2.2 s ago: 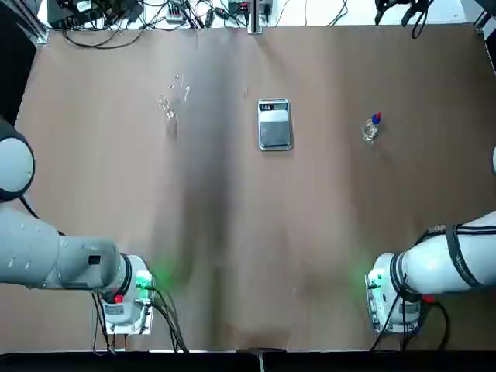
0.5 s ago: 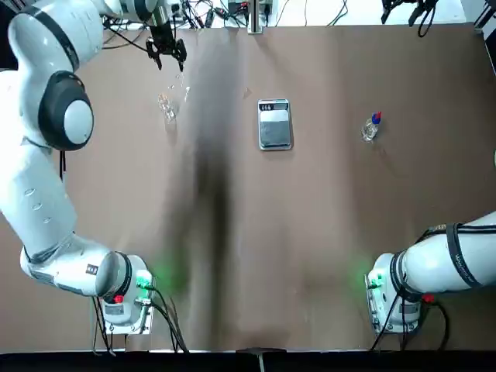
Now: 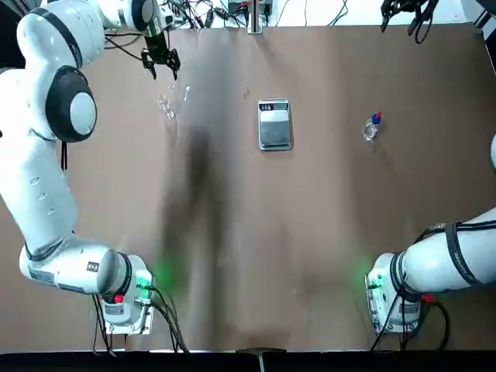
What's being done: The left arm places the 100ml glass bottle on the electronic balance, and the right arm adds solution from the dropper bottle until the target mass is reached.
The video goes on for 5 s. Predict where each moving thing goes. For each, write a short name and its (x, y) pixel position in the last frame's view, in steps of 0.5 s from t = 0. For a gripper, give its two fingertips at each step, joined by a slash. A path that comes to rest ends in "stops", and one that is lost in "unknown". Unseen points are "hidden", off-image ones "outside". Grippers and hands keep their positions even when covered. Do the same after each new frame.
clear glass bottle: (167, 111) (167, 111) (167, 111) (167, 111) (167, 111) (167, 111) (167, 111) (167, 110) (173, 105) (180, 99) (189, 95)
left gripper: (155, 79)/(176, 80) (153, 88)/(173, 88) (155, 94)/(175, 95) (156, 102)/(174, 102) (156, 106)/(171, 106) (157, 106)/(170, 106) (157, 105)/(170, 105) (158, 105)/(169, 105) (165, 100)/(176, 100) (173, 96)/(184, 96) (182, 93)/(195, 92)
right gripper: (382, 32)/(409, 36) (390, 55)/(414, 60) (381, 80)/(399, 84) (375, 95)/(389, 98) (374, 103)/(386, 106) (375, 108)/(385, 110) (375, 111)/(383, 112) (375, 112)/(382, 113) stops

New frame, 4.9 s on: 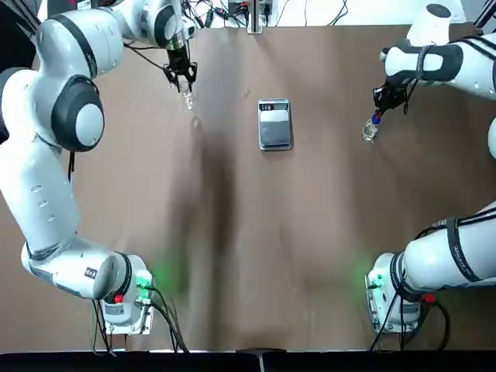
clear glass bottle: (186, 95) (211, 101) (237, 107) (261, 113) (269, 118) (272, 120) stops
glass dropper with red bulb: (376, 121) (376, 121) (376, 121) (376, 121) (376, 121) (376, 120) (376, 120) (376, 119) (377, 117) (378, 114) (380, 110)
left gripper: (179, 92)/(191, 91) (204, 99)/(217, 98) (229, 105)/(242, 104) (253, 111)/(266, 109) (262, 114)/(274, 112) (263, 110)/(280, 107) (262, 105)/(283, 100) outside outside outside outside
right gripper: (377, 115)/(380, 116) (377, 115)/(380, 116) (377, 115)/(380, 116) (377, 115)/(380, 116) (377, 115)/(380, 116) (377, 114)/(380, 115) (377, 113)/(380, 114) (378, 111)/(381, 113) (379, 110)/(382, 111) (380, 106)/(383, 108) (382, 101)/(385, 103)

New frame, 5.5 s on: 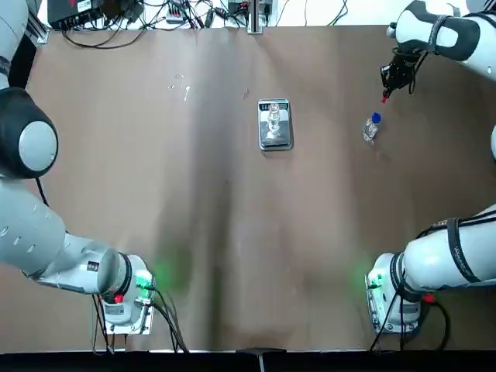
glass dropper with red bulb: (381, 106) (383, 104) (385, 99) (387, 94) (388, 89) (389, 83) (385, 76) (373, 71) (357, 69) (340, 70) (325, 68)
right gripper: (384, 97)/(387, 98) (385, 94)/(388, 96) (387, 90)/(391, 91) (390, 84)/(392, 86) (391, 79)/(394, 81) (392, 72)/(395, 75) (388, 66)/(391, 68) (376, 61)/(379, 63) (360, 59)/(363, 61) (344, 60)/(347, 62) (328, 59)/(331, 61)

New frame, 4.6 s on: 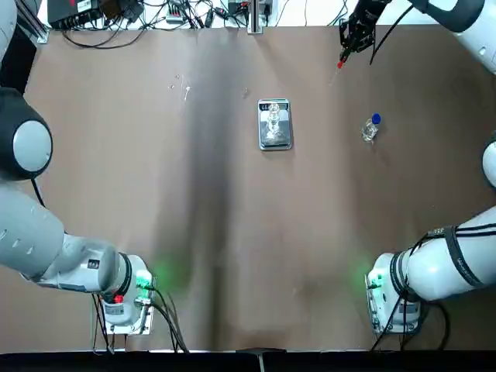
glass dropper with red bulb: (337, 70) (322, 68) (308, 67) (295, 76) (284, 84) (282, 88) (283, 91) (281, 94) stops
right gripper: (340, 60)/(343, 63) (325, 58)/(328, 61) (311, 58)/(314, 60) (298, 67)/(301, 69) (286, 75)/(289, 77) (284, 80)/(287, 82) (284, 83)/(287, 85) (282, 86)/(285, 88) (281, 90)/(283, 91) stops

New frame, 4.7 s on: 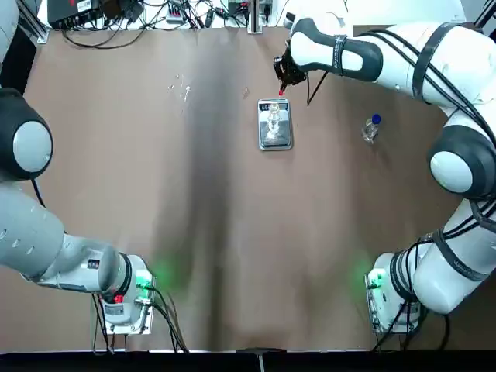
glass dropper with red bulb: (279, 98) (279, 98) (297, 87) (316, 75) (336, 64) (372, 67) (389, 80) (389, 97) (387, 98) (386, 100) (384, 102)
right gripper: (281, 90)/(283, 91) (281, 90)/(283, 91) (299, 79)/(301, 80) (318, 66)/(321, 68) (337, 54)/(340, 56) (374, 57)/(377, 58) (392, 71)/(395, 72) (392, 87)/(395, 89) (391, 89)/(394, 91) (389, 91)/(392, 93) (387, 92)/(390, 94)

